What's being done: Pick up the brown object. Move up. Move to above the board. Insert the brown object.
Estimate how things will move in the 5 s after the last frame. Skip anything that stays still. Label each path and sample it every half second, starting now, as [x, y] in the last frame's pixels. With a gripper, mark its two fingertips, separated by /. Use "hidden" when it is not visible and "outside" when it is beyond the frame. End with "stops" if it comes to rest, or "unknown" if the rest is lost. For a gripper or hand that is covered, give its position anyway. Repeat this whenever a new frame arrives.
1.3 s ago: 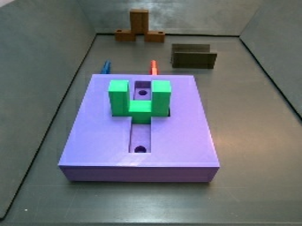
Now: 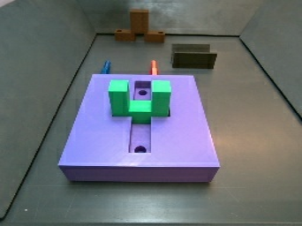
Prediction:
brown T-shaped block: [140, 27] [140, 27] [140, 27] [140, 27] [139, 28] [139, 28] [138, 29] [136, 22] hidden hidden hidden
gripper: outside [149, 12]/[124, 9] [151, 14]/[127, 11] [150, 17]/[127, 13] [143, 18]/[132, 17] [143, 19]/[133, 18] [143, 19]/[132, 18] [142, 18]/[131, 16] outside outside outside

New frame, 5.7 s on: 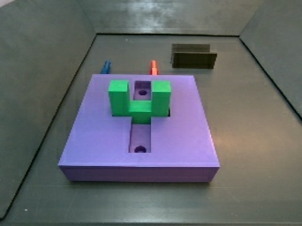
brown T-shaped block: hidden [159, 1] [160, 5] [154, 17] [150, 31] [147, 44] [143, 57] [139, 71] [138, 89] [139, 100] [141, 106]
gripper: outside outside outside outside outside outside [142, 26]/[144, 16] [139, 46]/[141, 34] [141, 66]/[143, 53] [141, 74]/[143, 61] [142, 82]/[144, 69]

